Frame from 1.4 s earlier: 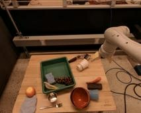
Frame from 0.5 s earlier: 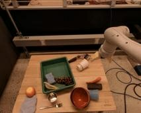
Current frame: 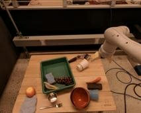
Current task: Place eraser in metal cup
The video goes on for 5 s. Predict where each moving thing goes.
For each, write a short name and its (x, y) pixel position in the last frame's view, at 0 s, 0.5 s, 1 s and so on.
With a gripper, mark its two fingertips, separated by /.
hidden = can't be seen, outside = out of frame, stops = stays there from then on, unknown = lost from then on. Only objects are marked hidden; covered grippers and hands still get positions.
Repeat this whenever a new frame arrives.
robot's right gripper: (107, 63)/(91, 62) (107, 63)/(91, 62) (107, 63)/(91, 62) (107, 63)/(91, 63) (114, 73)/(97, 72) (115, 75)/(99, 75) (113, 79)/(97, 78) (109, 83)/(94, 83) (108, 83)/(93, 83) (104, 81)/(91, 84) (100, 80)/(88, 84)

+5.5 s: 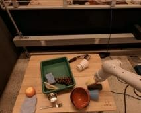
black eraser: (95, 87) (95, 87) (95, 87) (96, 87) (98, 87) (100, 84) (99, 75) (94, 67) (85, 68) (74, 70) (58, 71)
robot's right gripper: (97, 81)/(86, 85) (97, 83)/(85, 86) (97, 83)/(86, 87) (95, 85)/(86, 87) (92, 86)/(90, 86) (93, 82)/(93, 82) (96, 73)/(95, 73) (86, 62)/(86, 62) (78, 64)/(78, 64) (69, 67)/(69, 68) (52, 69)/(52, 69)

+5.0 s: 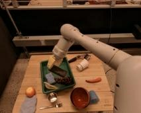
black eraser: (58, 71) (54, 71) (52, 77) (45, 87) (47, 95) (49, 96) (51, 96) (52, 96) (52, 96) (52, 96) (51, 96)
robot's right gripper: (52, 69)/(52, 69) (47, 69)/(46, 69) (46, 74)/(45, 74) (38, 85)/(37, 85) (39, 94)/(38, 95) (42, 95)/(41, 96) (43, 95)/(42, 96) (45, 95)/(44, 96) (46, 94)/(43, 96) (49, 91)/(38, 99) (50, 90)/(37, 99)

